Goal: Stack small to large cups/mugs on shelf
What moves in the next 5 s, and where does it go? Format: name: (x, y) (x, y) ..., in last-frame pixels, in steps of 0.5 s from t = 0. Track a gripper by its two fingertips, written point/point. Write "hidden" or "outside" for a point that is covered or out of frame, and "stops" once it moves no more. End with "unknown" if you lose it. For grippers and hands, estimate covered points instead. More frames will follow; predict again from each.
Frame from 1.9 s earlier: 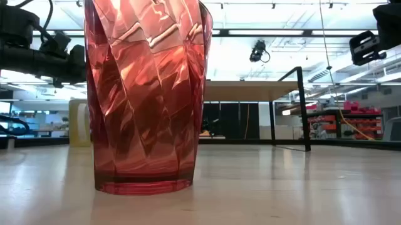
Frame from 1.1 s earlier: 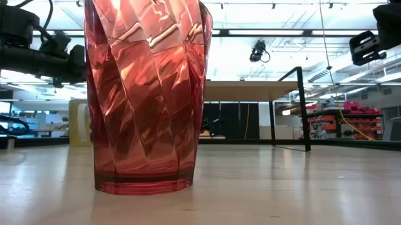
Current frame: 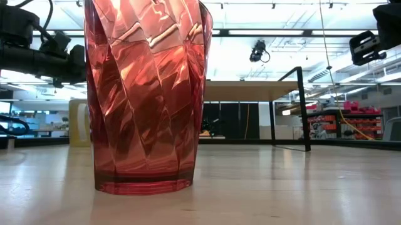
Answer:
robot's left gripper: (101, 77)/(103, 75) (101, 77)/(103, 75) (101, 77)/(103, 75) (101, 76)/(103, 73) (101, 73)/(103, 70) (101, 68)/(103, 65) (104, 48)/(105, 46) (96, 11)/(97, 8) (95, 57)/(99, 56) (84, 68)/(89, 67) (75, 85)/(83, 86)
robot's right gripper: (377, 12)/(376, 13) (377, 12)/(376, 13) (381, 14)/(380, 15) (380, 13)/(379, 14) outside outside outside outside outside outside outside

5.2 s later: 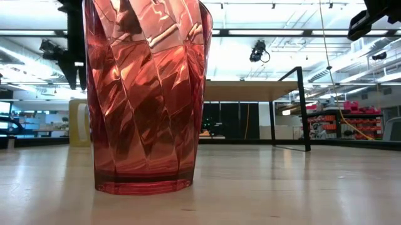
yellow mug with white handle: (85, 123) (85, 123) (85, 123) (86, 123) (87, 120) (84, 114) (84, 79) (89, 35) (119, 14) (150, 26) (170, 63)
robot's left gripper: (73, 90)/(82, 91) (72, 100)/(82, 101) (70, 110)/(79, 111) (73, 113)/(75, 113) (73, 112)/(75, 112) (72, 105)/(74, 105) (73, 70)/(74, 70) (80, 33)/(81, 33) (106, 9)/(107, 8) (143, 10)/(144, 8) (164, 63)/(165, 62)

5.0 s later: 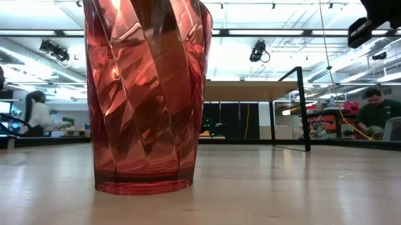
red translucent faceted cup: (147, 91) (147, 91) (147, 91) (147, 91) (147, 91) (147, 91) (147, 91) (147, 91) (147, 91) (143, 92) (131, 91)
yellow mug with white handle: (170, 63) (184, 97) (190, 113) (190, 116) stops
robot's left gripper: (164, 63)/(165, 62) (173, 90)/(174, 90) (175, 105)/(177, 104) (173, 105)/(178, 103) (176, 85)/(185, 79) (129, 61)/(134, 56) (104, 30)/(106, 18) (121, 34)/(125, 20) (121, 48)/(127, 30) (123, 73)/(128, 59) (127, 80)/(131, 71)
robot's right gripper: outside outside outside outside outside outside/(355, 0) outside outside outside outside/(363, 2) (367, 0)/(363, 3)

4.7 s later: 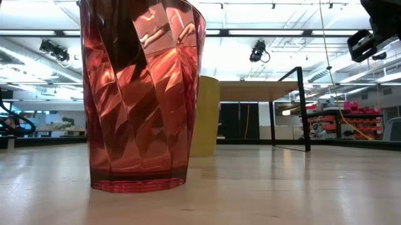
red translucent faceted cup: (141, 92) (124, 90) (104, 18) hidden (186, 28) (176, 49) (165, 64) (162, 66) stops
robot's left gripper: (128, 80)/(134, 68) (128, 77)/(129, 75) outside outside (176, 17)/(176, 17) (163, 45)/(163, 45) (152, 63)/(152, 63) (148, 58)/(149, 57) (148, 56)/(149, 56) (149, 59)/(150, 59) (151, 60)/(151, 60)

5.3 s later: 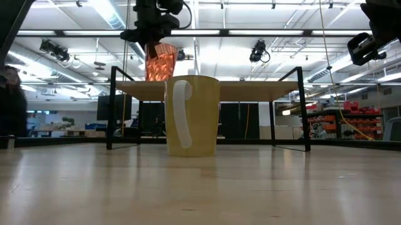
robot's left gripper: (150, 60)/(152, 60) (149, 60)/(152, 60) (148, 60)/(154, 59) (147, 59)/(155, 56) (142, 45)/(150, 41) (130, 16)/(137, 11) (113, 12)/(119, 9) (76, 66)/(82, 64) (105, 97)/(112, 93) (168, 52)/(174, 44) (168, 54)/(176, 50)
robot's right gripper: (367, 4)/(364, 8) (367, 5)/(364, 8) (367, 5)/(364, 8) (367, 5)/(364, 8) (367, 5)/(364, 8) (367, 5)/(364, 8) (368, 7)/(364, 10) (367, 7)/(364, 10) (368, 7)/(364, 10) (368, 7)/(364, 10) (372, 15)/(368, 19)

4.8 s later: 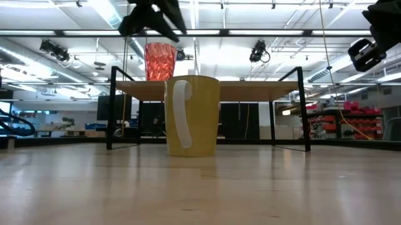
yellow mug with white handle: (192, 116) (192, 116) (192, 116) (198, 116) (204, 116) (204, 116) (206, 116) (209, 116) (210, 113) (189, 110) (179, 109)
robot's left gripper: (179, 43)/(186, 35) (171, 62)/(180, 59) (164, 76)/(173, 74) (167, 87)/(177, 85) (180, 81)/(189, 77) (181, 85)/(190, 82) (185, 93)/(193, 90) (195, 98)/(202, 96) (194, 94)/(195, 93) (162, 89)/(163, 89) (152, 93)/(160, 92)
robot's right gripper: (370, 12)/(366, 15) (372, 15)/(368, 19) (373, 20)/(369, 24) (373, 20)/(369, 24) (373, 20)/(369, 24) (373, 21)/(369, 24) (373, 22)/(369, 25) stops

